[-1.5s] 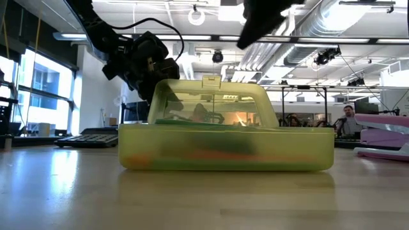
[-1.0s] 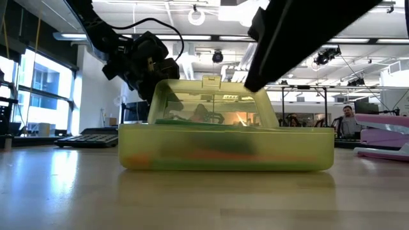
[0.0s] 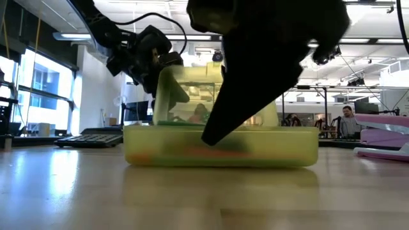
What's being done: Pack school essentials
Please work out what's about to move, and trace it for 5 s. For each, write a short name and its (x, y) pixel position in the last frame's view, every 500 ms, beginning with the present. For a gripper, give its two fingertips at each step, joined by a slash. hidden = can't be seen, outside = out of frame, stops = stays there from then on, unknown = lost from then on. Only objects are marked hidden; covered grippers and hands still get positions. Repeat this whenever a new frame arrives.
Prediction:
translucent yellow-green pencil case: (219, 122) (216, 119) (213, 116) (208, 116) (206, 107) (209, 115) (211, 123) (210, 131) (209, 136) (209, 132) (209, 130)
robot's left gripper: (187, 100)/(187, 100) (182, 98)/(182, 98) (171, 110)/(171, 110) (170, 112)/(170, 112) (169, 114)/(169, 114) (169, 114)/(169, 114) (169, 115)/(169, 115) (167, 120)/(167, 120) (168, 117)/(168, 117) (168, 103)/(168, 103) (161, 102)/(161, 102)
robot's right gripper: (208, 141)/(210, 139) (196, 136)/(202, 134) (195, 137)/(203, 135) (196, 129)/(206, 131) (212, 111)/(220, 117) (272, 145)/(270, 141) (358, 159)/(335, 162) outside (273, 60)/(265, 68) (240, 72)/(243, 74) (243, 101)/(244, 101)

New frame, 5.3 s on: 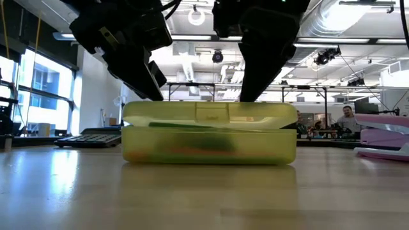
robot's left gripper: (161, 102)/(161, 102) (162, 114)/(162, 114) (162, 118)/(162, 118) (160, 119)/(160, 119) (163, 94)/(163, 94) (153, 30)/(153, 30) (121, 21)/(121, 21) (108, 45)/(108, 45) (104, 51)/(104, 51) (104, 61)/(104, 61) (104, 60)/(104, 60)
robot's right gripper: (243, 106)/(245, 106) (241, 111)/(245, 111) (242, 119)/(245, 119) (241, 122)/(244, 121) (242, 100)/(245, 99) (237, 46)/(238, 44) (273, 37)/(274, 35) (298, 46)/(298, 47) (307, 58)/(307, 58) (316, 60)/(316, 60) (328, 48)/(328, 48)

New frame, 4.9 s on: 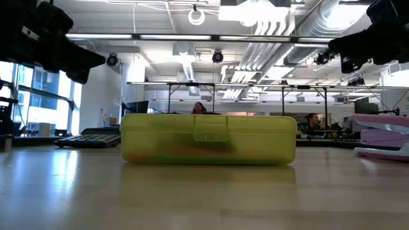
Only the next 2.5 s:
robot's right gripper: (329, 45)/(329, 45) (328, 57)/(328, 57) stops

